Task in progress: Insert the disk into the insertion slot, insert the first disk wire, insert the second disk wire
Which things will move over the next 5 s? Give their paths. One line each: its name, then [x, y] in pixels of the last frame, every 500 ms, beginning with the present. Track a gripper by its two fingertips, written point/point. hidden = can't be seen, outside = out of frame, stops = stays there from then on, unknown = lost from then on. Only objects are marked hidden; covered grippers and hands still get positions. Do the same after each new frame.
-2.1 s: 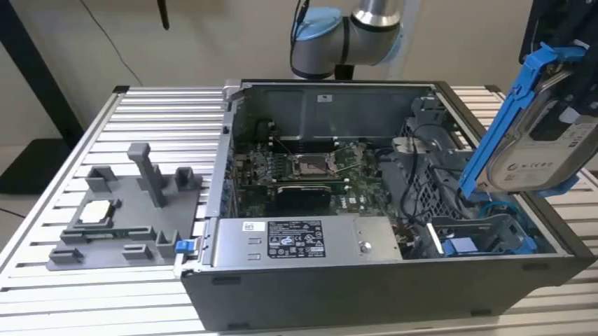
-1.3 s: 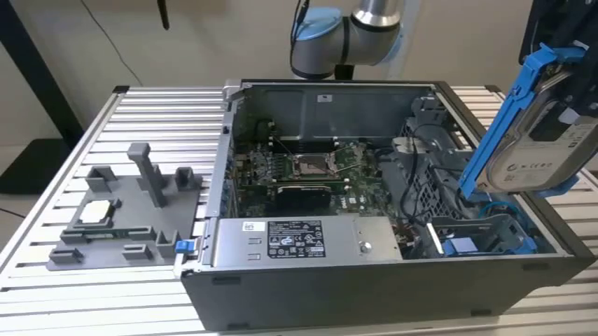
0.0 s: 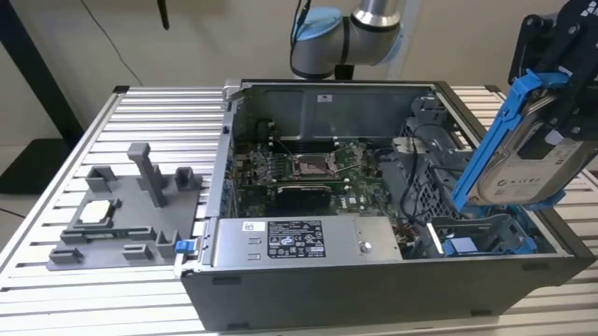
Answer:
hard disk in blue caddy: [536, 144] [534, 147] [528, 155] [524, 161] [520, 165] [516, 171] [514, 173] stops
gripper: [521, 147]/[521, 147] [518, 151]/[518, 151] [514, 157]/[514, 157] [510, 163]/[510, 163] [506, 167]/[506, 167] [503, 172]/[503, 172] [501, 175]/[501, 175] stops

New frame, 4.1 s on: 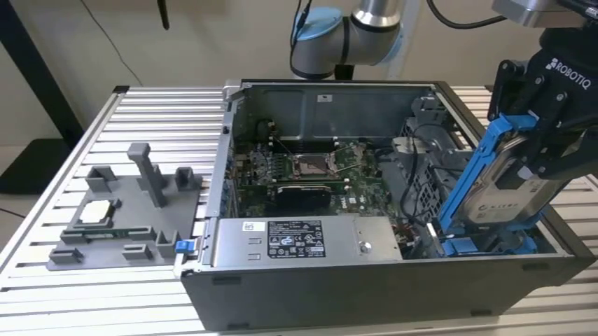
hard disk in blue caddy: [512, 176] [512, 176] [512, 176] [512, 176] [511, 179] [510, 182] [508, 184] [506, 185] [504, 185] stops
gripper: [499, 177]/[499, 177] [499, 178]/[499, 178] [499, 178]/[499, 178] [499, 178]/[499, 178] [496, 181]/[496, 181] [497, 183]/[497, 183] [496, 185]/[496, 185] [494, 185]/[494, 185] [491, 184]/[491, 184] [491, 185]/[491, 185] [488, 189]/[488, 189]

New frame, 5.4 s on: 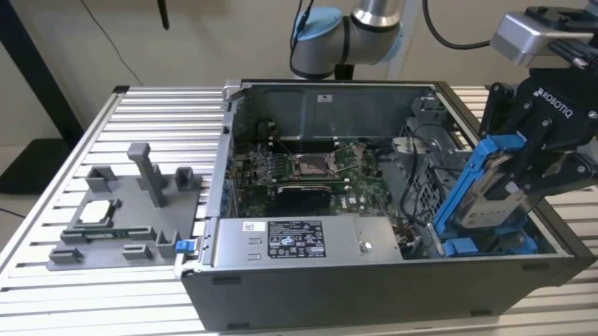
hard disk in blue caddy: [502, 190] [502, 190] [503, 190] [505, 190] [496, 196] [491, 200] [491, 202] [490, 205] [490, 208] [488, 213] [482, 223]
gripper: [488, 191]/[488, 191] [488, 190]/[488, 190] [490, 190]/[490, 190] [490, 191]/[490, 191] [486, 195]/[486, 195] [485, 196]/[485, 196] [486, 197]/[486, 197] [490, 199]/[490, 199] [491, 199]/[491, 199] [480, 162]/[525, 221] [483, 155]/[528, 215]

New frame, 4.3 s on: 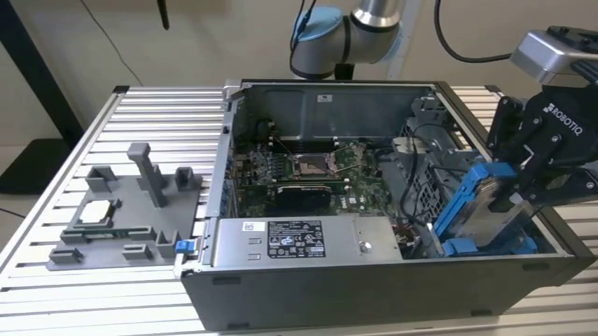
hard disk in blue caddy: [490, 209] [484, 219] [479, 229] [474, 239] [470, 246] stops
gripper: [481, 173]/[514, 218] [482, 157]/[528, 217] [481, 153]/[526, 212] [477, 147]/[519, 207] [477, 145]/[517, 205] [478, 145]/[518, 204] [478, 145]/[518, 204] [479, 146]/[519, 205] [476, 146]/[514, 204] [469, 145]/[506, 201] [467, 145]/[503, 201]

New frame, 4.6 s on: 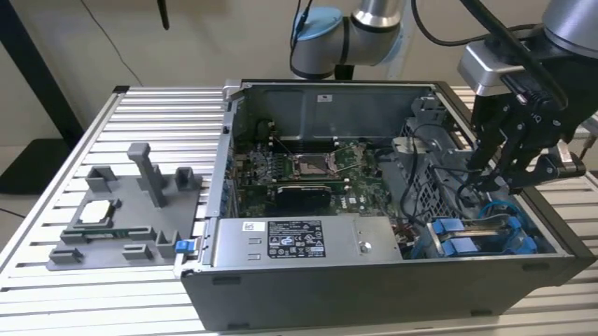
gripper: [469, 145]/[506, 201] [466, 145]/[502, 201] [464, 143]/[498, 199] [475, 175]/[475, 175] [475, 175]/[475, 175] [475, 175]/[475, 175] [475, 176]/[475, 176] [477, 179]/[477, 179] [482, 184]/[482, 184] [487, 188]/[487, 188] [491, 191]/[491, 191]

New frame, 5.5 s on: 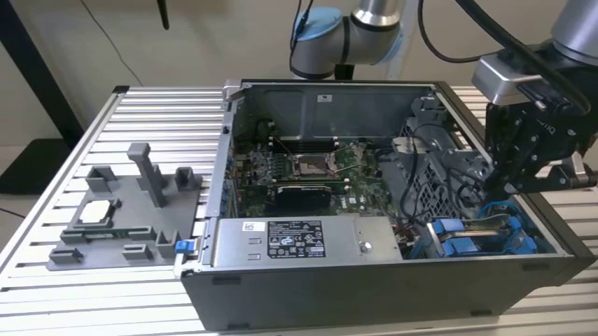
gripper: [495, 193]/[495, 193] [497, 195]/[497, 195] [498, 196]/[498, 196] [498, 196]/[498, 196] [497, 197]/[497, 197] [497, 199]/[497, 199] [496, 202]/[496, 202] [492, 205]/[492, 205] [495, 209]/[495, 209] [496, 214]/[496, 214] [496, 216]/[496, 216]

